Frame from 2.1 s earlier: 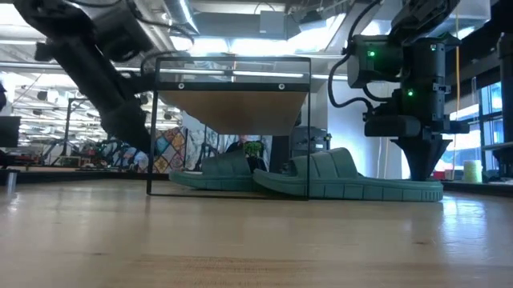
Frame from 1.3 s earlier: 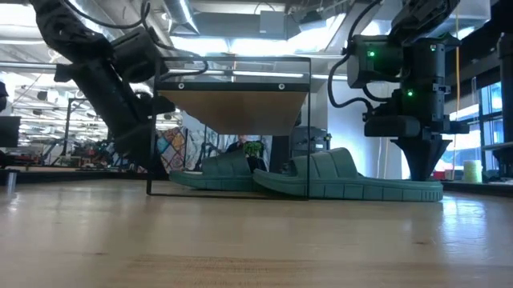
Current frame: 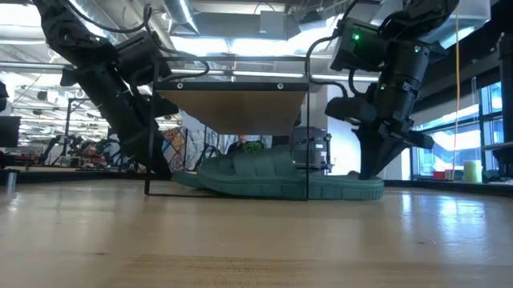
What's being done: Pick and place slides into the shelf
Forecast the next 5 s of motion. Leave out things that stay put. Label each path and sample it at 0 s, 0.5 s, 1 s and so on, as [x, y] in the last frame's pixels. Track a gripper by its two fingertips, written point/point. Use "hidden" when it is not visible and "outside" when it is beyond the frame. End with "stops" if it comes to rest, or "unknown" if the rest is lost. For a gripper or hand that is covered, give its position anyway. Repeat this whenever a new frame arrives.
green slide sandal: [287, 179] [267, 179] [254, 178] [251, 178] [248, 178] [249, 176] [249, 172] [249, 169] [249, 169] [249, 172] [249, 177]
robot's right gripper: [366, 179]/[366, 179] [356, 186]/[356, 186] [334, 185]/[334, 185] [330, 182]/[330, 182] [327, 181]/[333, 182] [323, 180]/[338, 184] [327, 165]/[347, 171] [326, 165]/[346, 171] [325, 164]/[345, 170] [327, 176]/[348, 179] [327, 178]/[348, 182]

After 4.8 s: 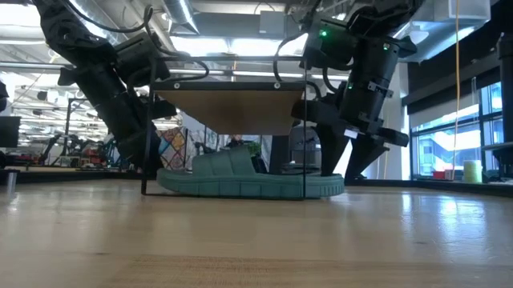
robot's left gripper: [161, 171]/[164, 177] [161, 171]/[163, 177] [161, 171]/[163, 177] [138, 162]/[141, 169] [149, 106]/[154, 107] [182, 75]/[182, 69] [189, 99]/[188, 96] [186, 104]/[185, 101] [184, 103]/[184, 101] [182, 89]/[183, 84] [174, 21]/[171, 9]
robot's right gripper: [326, 177]/[347, 181] [328, 178]/[348, 182] [333, 180]/[353, 183] [333, 179]/[353, 183] [333, 179]/[353, 183] [332, 179]/[353, 183] [333, 180]/[353, 183] [338, 173]/[358, 177] [364, 151]/[383, 154] [356, 131]/[374, 135] [351, 107]/[363, 107]

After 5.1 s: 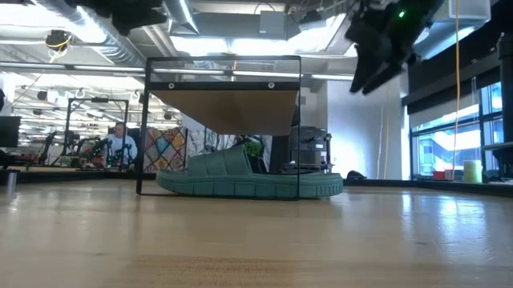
robot's left gripper: [165, 21]/[161, 8] [145, 37]/[138, 23] [140, 64]/[136, 53] [139, 73]/[136, 64] [139, 80]/[137, 72] [134, 87]/[138, 82] stops
robot's right gripper: [353, 95]/[364, 96] [358, 70]/[365, 75] [381, 78]/[385, 87] [394, 83]/[396, 92] stops

